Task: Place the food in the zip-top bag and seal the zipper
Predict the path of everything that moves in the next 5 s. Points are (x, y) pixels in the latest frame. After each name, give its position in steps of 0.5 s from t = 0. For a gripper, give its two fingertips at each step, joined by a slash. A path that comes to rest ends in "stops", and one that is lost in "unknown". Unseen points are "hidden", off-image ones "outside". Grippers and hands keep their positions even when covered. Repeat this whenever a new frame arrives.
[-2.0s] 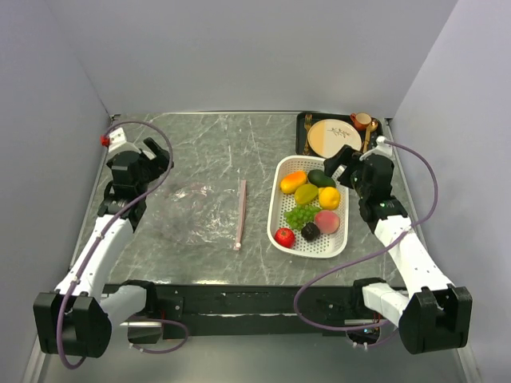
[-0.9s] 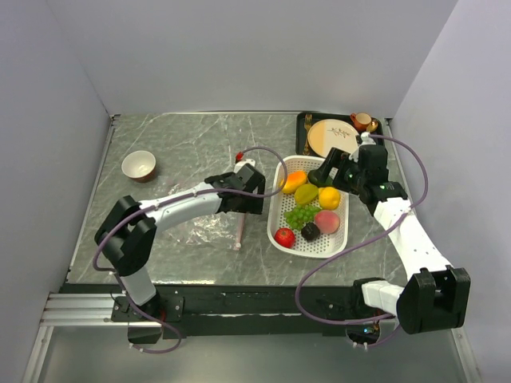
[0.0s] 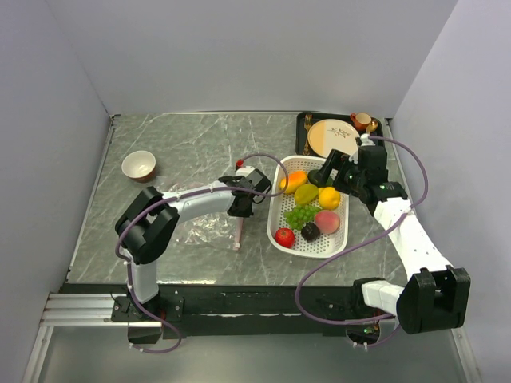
clear zip-top bag: (202, 213) (204, 208) (205, 199) (207, 200) (209, 201) (208, 204) stops
robot's left gripper: (236, 213)/(240, 214) (238, 201)/(238, 201) (232, 199)/(232, 199) (235, 199)/(235, 199) (239, 199)/(239, 199) (214, 192)/(214, 192) (216, 193)/(216, 193) (223, 192)/(223, 192) stops
robot's right gripper: (315, 176)/(337, 184) (298, 179)/(314, 184) (258, 185)/(271, 189) (245, 192)/(258, 196) (243, 196)/(246, 197) (246, 192)/(247, 192) (243, 187)/(254, 188) (280, 179)/(301, 183) (295, 205)/(314, 212) (293, 217)/(310, 222) (295, 211)/(300, 212)

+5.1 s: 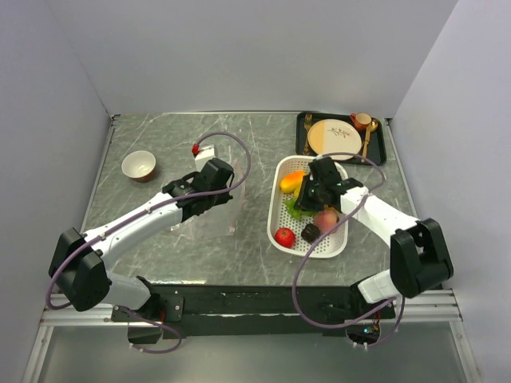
clear zip-top bag: (205, 203) (205, 203) (205, 203) (206, 202) (207, 200) (209, 199) (211, 199) (215, 200) (213, 200) stops
green grape bunch: (299, 208) (299, 202) (288, 193) (271, 182) (249, 177) (240, 177) (240, 186) (245, 197) (236, 199) (227, 206) (222, 207)
robot's left gripper: (224, 193)/(224, 193) (224, 194)/(225, 194) (225, 194)/(225, 194) (224, 195)/(224, 195) (227, 192)/(227, 192) (228, 190)/(228, 190) (226, 188)/(227, 188) (226, 188)/(226, 188) (224, 187)/(225, 187) (220, 185)/(221, 185) (215, 185)/(216, 184)
robot's right gripper: (295, 207)/(300, 208) (297, 199)/(300, 200) (291, 195)/(293, 195) (271, 177)/(272, 177) (249, 173)/(250, 173) (241, 173)/(241, 174) (244, 186)/(245, 186) (249, 193)/(250, 193) (234, 194)/(241, 194) (240, 194)/(254, 193) (246, 201)/(259, 202)

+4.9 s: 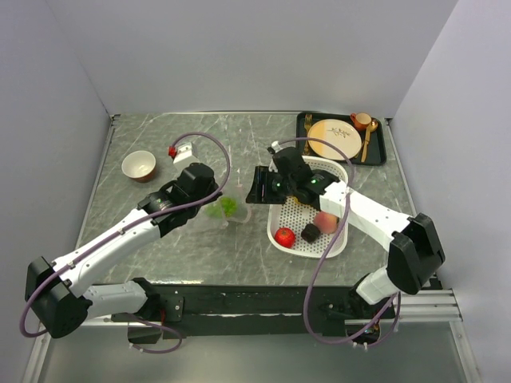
clear zip-top bag: (212, 198) (207, 196) (206, 196) (210, 188) (224, 178) (235, 185) (241, 188) (223, 185) (187, 180) (188, 206) (197, 212)
green grape bunch: (222, 207) (220, 205) (217, 205) (219, 195) (234, 188) (243, 199) (246, 201) (224, 202) (178, 203) (180, 224) (185, 228)
robot's left gripper: (216, 185)/(217, 185) (209, 181)/(210, 180) (207, 181)/(208, 180) (200, 179)/(201, 178) (171, 167)/(172, 167) (184, 177)/(204, 166) (201, 178)/(217, 169) (219, 182)/(220, 181) (187, 160)/(187, 160) (192, 174)/(192, 174) (210, 182)/(210, 182)
robot's right gripper: (246, 200)/(260, 201) (243, 208)/(255, 209) (240, 212)/(244, 213) (236, 183)/(236, 183) (227, 167)/(227, 167) (228, 174)/(228, 174) (233, 177)/(233, 177) (234, 176)/(234, 176) (216, 170)/(216, 170) (221, 186)/(221, 186) (245, 196)/(252, 197)

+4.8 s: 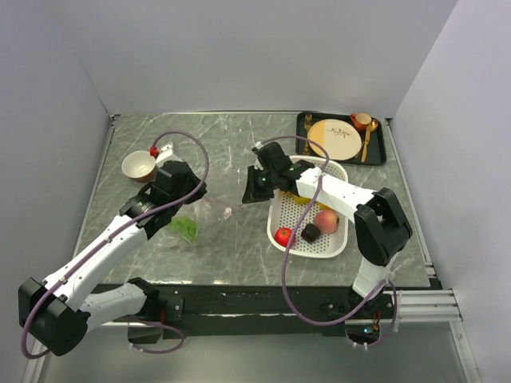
clear zip-top bag: (194, 215) (203, 208) (208, 205) stops
pink peach: (326, 221) (326, 221) (326, 221) (326, 221) (325, 221) (319, 216) (312, 212) (311, 211) (301, 194) (278, 184) (251, 189)
robot's left gripper: (204, 184)/(204, 184) (219, 183)/(219, 183) (224, 184)/(224, 184) (223, 184)/(223, 184) (223, 184)/(223, 184) (222, 183)/(222, 183) (221, 184)/(221, 184) (220, 186)/(220, 186) (220, 186)/(220, 186) (221, 187)/(222, 187) (229, 189)/(229, 189)
robot's right gripper: (243, 200)/(245, 201) (262, 180)/(277, 182) (301, 186)/(326, 194) (312, 203)/(337, 213) (312, 217)/(337, 225) (310, 215)/(327, 219) (301, 209)/(323, 214) (304, 209)/(319, 212) (299, 194)/(317, 198) (267, 179)/(283, 181) (244, 189)/(258, 190)

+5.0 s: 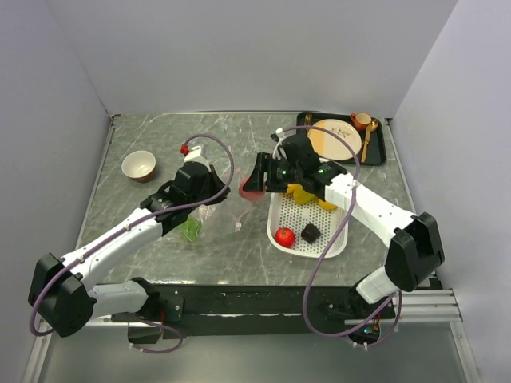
clear zip-top bag: (209, 205) (217, 204) (219, 202) stops
green grape bunch: (191, 228) (199, 220) stops
pink peach: (252, 188) (246, 194) (229, 196) (211, 197) stops
yellow-green starfruit: (306, 194) (306, 194) (306, 194) (306, 194) (306, 194) (306, 194) (304, 196) (300, 199) stops
robot's left gripper: (229, 189)/(229, 189) (234, 180)/(234, 180) (229, 180)/(229, 180) (228, 180)/(228, 180) (226, 182)/(226, 182) stops
robot's right gripper: (244, 188)/(259, 189) (234, 194)/(249, 194) (243, 183)/(266, 183) (290, 178)/(314, 184) (294, 188)/(317, 196) (300, 190)/(318, 198) (303, 193)/(312, 197) (293, 198)/(306, 201) stops

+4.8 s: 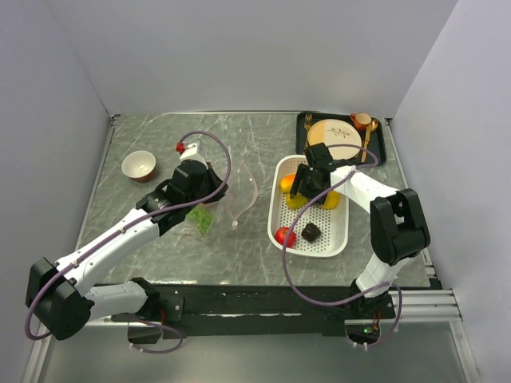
clear zip-top bag: (219, 199) (219, 198) (219, 197) (219, 197) (222, 198) (223, 198) (225, 198) (227, 200) (228, 200) (228, 195) (229, 188)
green grape bunch: (200, 219) (200, 219) (200, 219) (201, 218) (204, 219) (205, 219) (206, 219) (208, 220) (208, 220) (208, 217) (211, 211)
yellow-green starfruit: (298, 199) (296, 199) (294, 199) (293, 201) (292, 202) (290, 198) (290, 187) (274, 190) (260, 194) (245, 192) (226, 195)
robot's left gripper: (227, 186)/(227, 186) (228, 185)/(228, 185) (227, 180)/(227, 180) (225, 178)/(225, 178) (230, 185)/(230, 185) (231, 186)/(231, 186) (233, 187)/(233, 187) (239, 191)/(239, 191) (240, 191)/(240, 191) (242, 187)/(242, 187) (241, 163)/(241, 163)
robot's right gripper: (292, 197)/(309, 203) (292, 192)/(310, 198) (288, 189)/(305, 195) (287, 195)/(304, 201) (289, 195)/(298, 198) (289, 195)/(298, 197) (290, 181)/(298, 183) (266, 189)/(274, 188) (256, 191)/(264, 191) (248, 176)/(263, 177) (291, 128)/(311, 137)

